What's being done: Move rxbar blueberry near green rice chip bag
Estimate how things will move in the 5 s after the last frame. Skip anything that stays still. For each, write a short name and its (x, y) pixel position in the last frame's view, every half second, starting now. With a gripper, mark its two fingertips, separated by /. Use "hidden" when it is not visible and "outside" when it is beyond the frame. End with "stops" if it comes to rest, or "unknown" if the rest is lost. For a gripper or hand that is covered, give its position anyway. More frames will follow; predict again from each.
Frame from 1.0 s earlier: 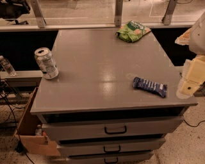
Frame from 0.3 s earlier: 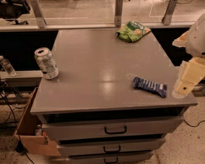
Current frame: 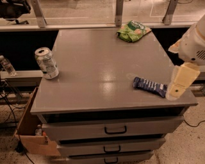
blue rxbar snack bar: (150, 87) (150, 87) (150, 87) (150, 87) (150, 87) (160, 82) (171, 77) (178, 73) (177, 71) (166, 59) (153, 47)
robot gripper with yellow fingers: (171, 98)/(169, 50) (162, 102)/(164, 59) (155, 100)/(158, 66) (148, 96)/(153, 72) (142, 91)/(147, 77) (151, 85)/(156, 73) (161, 79)/(165, 69) (167, 74)/(171, 65) (167, 72)/(170, 63) (158, 59)/(161, 52) (145, 46)/(149, 41)

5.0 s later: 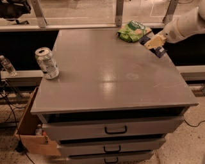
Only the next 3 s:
blue rxbar snack bar: (153, 47) (145, 44) (140, 44) (140, 44) (141, 47) stops
robot gripper with yellow fingers: (145, 46)/(149, 41) (138, 43)/(142, 38) (134, 43)/(138, 38) (133, 43)/(138, 36) (131, 44)/(139, 34) (135, 45)/(145, 30) (152, 42)/(160, 29)

